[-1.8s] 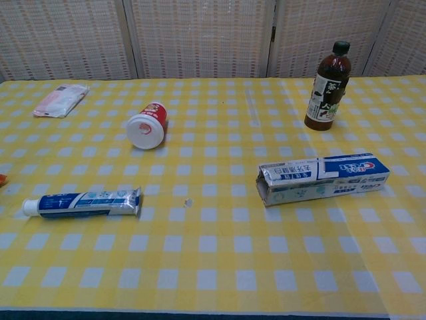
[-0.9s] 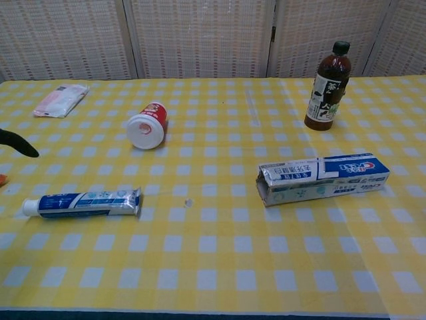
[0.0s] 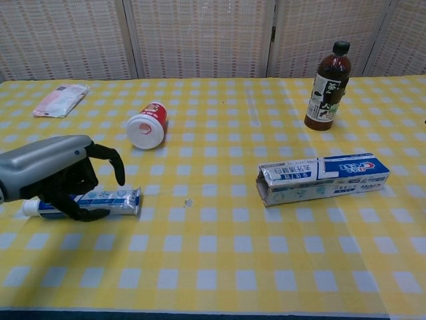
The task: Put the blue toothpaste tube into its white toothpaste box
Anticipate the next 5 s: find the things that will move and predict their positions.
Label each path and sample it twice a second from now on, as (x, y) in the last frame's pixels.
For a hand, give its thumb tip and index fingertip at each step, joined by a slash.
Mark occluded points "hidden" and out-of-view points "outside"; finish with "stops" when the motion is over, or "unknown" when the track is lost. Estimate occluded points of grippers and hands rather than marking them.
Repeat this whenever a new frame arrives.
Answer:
blue toothpaste tube: (84, 203) (84, 203) (84, 203) (84, 203) (92, 186) (87, 167) (73, 157) (71, 154) (66, 112) (71, 53) (86, 12)
white and blue toothpaste box: (323, 179) (323, 179) (323, 179) (323, 179) (323, 179) (323, 179) (323, 179) (324, 181) (312, 166) (282, 137) (232, 138)
left robot hand: (110, 212)/(122, 185) (116, 211)/(128, 186) (111, 215)/(119, 190) (112, 212)/(112, 190) (108, 191)/(102, 156) (91, 170)/(86, 128) (76, 160)/(71, 120) (74, 157)/(68, 118) (69, 110)/(52, 73) (60, 17)/(44, 0) outside
right robot hand: outside outside (425, 208)/(422, 125) (425, 208)/(420, 126) (423, 207)/(395, 131) (392, 200)/(353, 141) (348, 195)/(318, 153) (333, 193)/(315, 163) (318, 179)/(308, 148) (288, 157)/(288, 121) (237, 160)/(245, 124)

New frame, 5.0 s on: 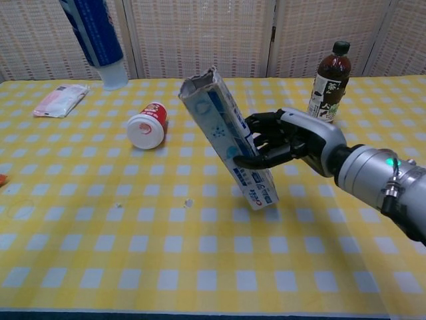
blue toothpaste tube: (87, 9) (100, 3) (105, 12) (111, 22) (122, 33) hidden hidden hidden hidden hidden hidden
white and blue toothpaste box: (229, 138) (183, 144) (164, 141) (148, 130) (141, 111) (160, 116) (196, 115) (247, 98) (282, 113) (277, 152) (264, 179)
left robot hand: outside outside outside outside (107, 0)/(99, 0) (79, 4)/(73, 0) (45, 13)/(47, 6) (19, 22)/(24, 13) (11, 29)/(18, 19) (14, 60)/(25, 37) outside
right robot hand: (234, 160)/(242, 125) (188, 167)/(198, 132) (168, 164)/(181, 129) (152, 154)/(169, 119) (147, 137)/(166, 103) (151, 140)/(177, 104) (184, 142)/(210, 102) (239, 125)/(258, 84) (283, 135)/(287, 88) (285, 164)/(279, 130) (283, 176)/(264, 134)

